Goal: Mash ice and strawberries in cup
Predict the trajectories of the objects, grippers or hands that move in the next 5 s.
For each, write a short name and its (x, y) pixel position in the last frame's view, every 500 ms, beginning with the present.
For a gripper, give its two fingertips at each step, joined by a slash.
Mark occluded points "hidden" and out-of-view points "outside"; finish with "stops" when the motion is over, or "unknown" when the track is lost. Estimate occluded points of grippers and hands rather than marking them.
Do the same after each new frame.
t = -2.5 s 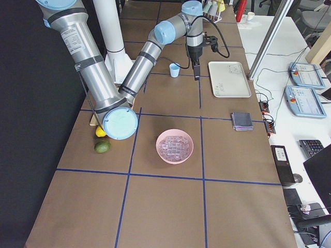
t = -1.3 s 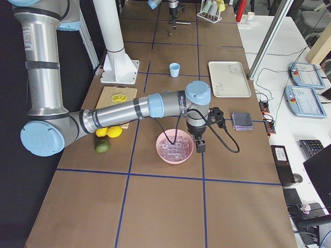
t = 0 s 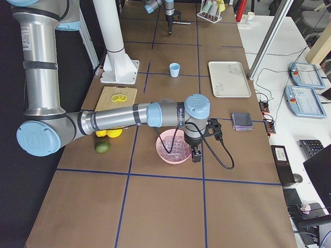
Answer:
strawberry: (170, 34) (170, 34) (170, 33) (169, 31) (169, 31) (173, 41) (178, 51) (178, 57) (176, 61) (175, 64) hidden
robot's left gripper: (171, 30)/(170, 35) (171, 32)/(171, 36) (171, 33)/(171, 36) (170, 32)/(169, 34) (171, 29)/(171, 31) (176, 34)/(176, 36) (179, 49)/(180, 52) (176, 59)/(177, 61) (174, 62)/(175, 64) (174, 62)/(174, 65) (174, 59)/(175, 65)
robot's right gripper: (189, 142)/(194, 160) (189, 142)/(194, 160) (189, 142)/(194, 159) (189, 144)/(194, 161) (186, 148)/(190, 166) (182, 153)/(187, 172) stops

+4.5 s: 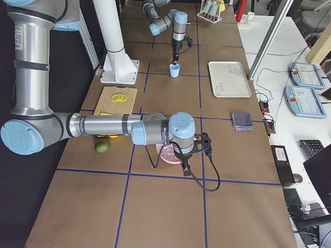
robot's left gripper: (174, 63)/(174, 65) (174, 59)/(175, 65) (180, 50)/(181, 56) (185, 33)/(185, 39) (192, 20)/(190, 25) (191, 9)/(190, 15) (188, 13)/(186, 18) (187, 16)/(187, 20) (186, 19)/(185, 24) (184, 21)/(184, 25) (184, 21)/(184, 25)

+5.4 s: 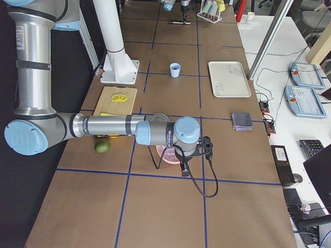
metal muddler with black tip: (180, 23) (183, 20) (186, 20) (187, 23) (187, 27) (188, 30) (189, 32) (185, 37) (180, 43) (179, 48) (178, 52)
robot's left gripper: (184, 23)/(184, 25) (187, 22)/(187, 23) (193, 16)/(192, 18) (199, 12)/(198, 13) (197, 21)/(195, 23) (192, 27)/(189, 27) (194, 27)/(191, 28) (187, 32)/(185, 33) (183, 38)/(181, 39) (182, 43)/(180, 44) (182, 46)/(179, 47)
robot's right gripper: (182, 153)/(184, 172) (183, 152)/(185, 171) (184, 147)/(187, 166) (184, 145)/(187, 163) stops

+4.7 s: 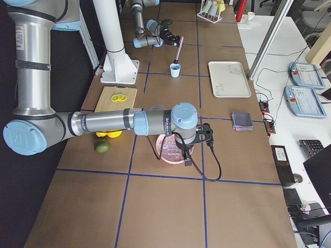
metal muddler with black tip: (178, 51) (178, 54) (177, 57) (177, 59) (177, 58) (178, 49) (185, 38) (194, 28) (200, 19) (191, 14) (185, 14)
robot's left gripper: (182, 45)/(180, 46) (182, 47)/(179, 48) (180, 51)/(178, 52) (180, 53)/(178, 54) (180, 52)/(177, 53) (181, 43)/(178, 44) (193, 31)/(190, 31) (206, 22)/(205, 21) (206, 17)/(206, 16) (197, 12)/(198, 11) (189, 15)/(190, 15)

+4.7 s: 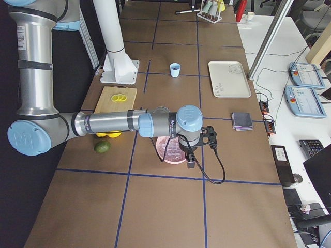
metal muddler with black tip: (188, 11) (183, 16) (178, 20) (176, 21) stops
robot's left gripper: (193, 12)/(193, 12) (187, 17)/(187, 18) (182, 20)/(182, 21) (180, 23)/(180, 24) (180, 22)/(180, 24) (180, 22)/(180, 24) (182, 18)/(180, 23) (183, 11)/(181, 15) outside/(185, 1) outside outside

